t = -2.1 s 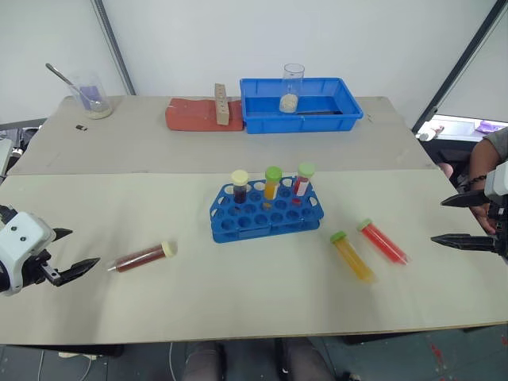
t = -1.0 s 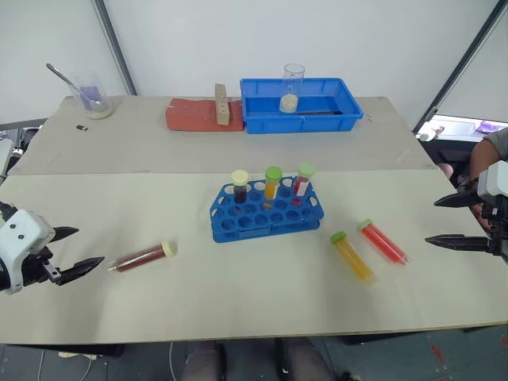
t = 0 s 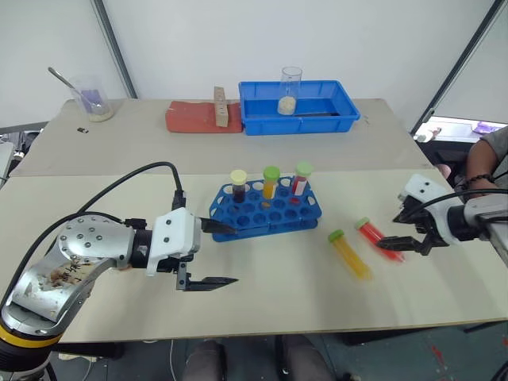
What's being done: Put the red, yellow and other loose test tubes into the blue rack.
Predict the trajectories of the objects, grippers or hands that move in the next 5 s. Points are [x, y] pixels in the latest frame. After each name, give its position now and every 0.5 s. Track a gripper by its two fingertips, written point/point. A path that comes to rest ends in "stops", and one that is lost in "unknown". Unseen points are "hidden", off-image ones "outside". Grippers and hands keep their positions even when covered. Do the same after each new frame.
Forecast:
red test tube with green cap: [380, 240] [382, 241] [382, 240] [370, 224] [339, 194] [317, 188] [307, 191] [309, 191] [310, 195] [311, 209] [313, 209]
left gripper: [238, 232]/[238, 279] [248, 230]/[249, 278] [254, 229]/[256, 278] [240, 218]/[246, 266] [211, 196]/[223, 241] [217, 202]/[225, 249] [222, 204]/[229, 253] [223, 205]/[230, 254] [225, 203]/[231, 251] [226, 202]/[233, 250] [233, 218]/[236, 269]
right gripper: [393, 221]/[375, 244] [386, 227]/[369, 246] [382, 229]/[369, 246] [369, 215]/[357, 227] [339, 184]/[326, 196] [320, 177]/[304, 185] [310, 180]/[295, 188] [312, 182]/[297, 189] [314, 185]/[298, 191] [325, 196]/[300, 206] [341, 208]/[321, 228]

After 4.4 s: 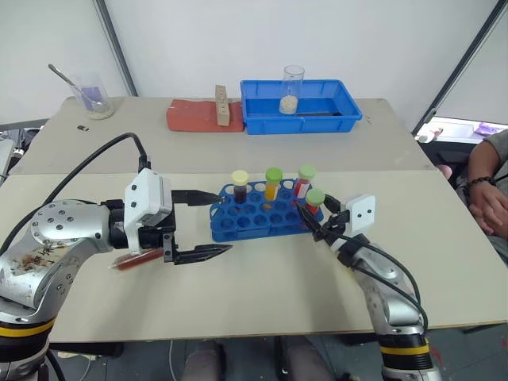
yellow test tube with green cap: [351, 256] [352, 256] [353, 257] [356, 258] [359, 253] [345, 239] [281, 197] [277, 200] [280, 202] [283, 205] [282, 211]
left gripper: [225, 199]/[233, 246] [231, 215]/[235, 265] [238, 230]/[238, 284] [245, 232]/[245, 284] [245, 232]/[247, 281] [208, 213]/[220, 256] [204, 206]/[215, 250] [209, 202]/[219, 248] [209, 203]/[219, 248] [210, 203]/[220, 248] [203, 209]/[213, 249]
right gripper: [321, 194]/[295, 202] [338, 206]/[317, 224] [355, 218]/[339, 246] [350, 221]/[338, 254] [357, 237]/[345, 252] [345, 225]/[330, 240] [283, 183]/[266, 194] [282, 188]/[265, 195] [285, 192]/[267, 198] [288, 195]/[269, 201] [290, 205]/[269, 219]

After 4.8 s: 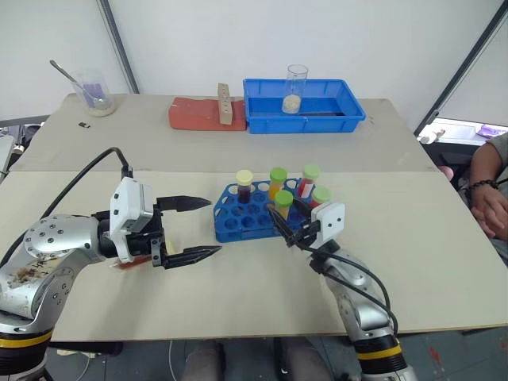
brown test tube with cream cap: [143, 257] [143, 257] [144, 256] [144, 256] [144, 255] [147, 251] [176, 229] [218, 209] [251, 194] [250, 197] [249, 200]
left gripper: [212, 202]/[222, 247] [189, 218]/[198, 252] [166, 234]/[174, 257] [147, 248]/[155, 264] [152, 246]/[156, 263] [158, 242]/[161, 256] [184, 218]/[188, 232] [224, 199]/[231, 209] [255, 184]/[263, 192] [253, 187]/[262, 194] [252, 190]/[261, 196]
right gripper: [292, 198]/[267, 206] [288, 214]/[272, 237] [284, 230]/[276, 267] [280, 243]/[280, 292] [279, 244]/[280, 294] [281, 243]/[281, 293] [292, 236]/[289, 283] [306, 229]/[298, 274] [317, 225]/[305, 266] stops

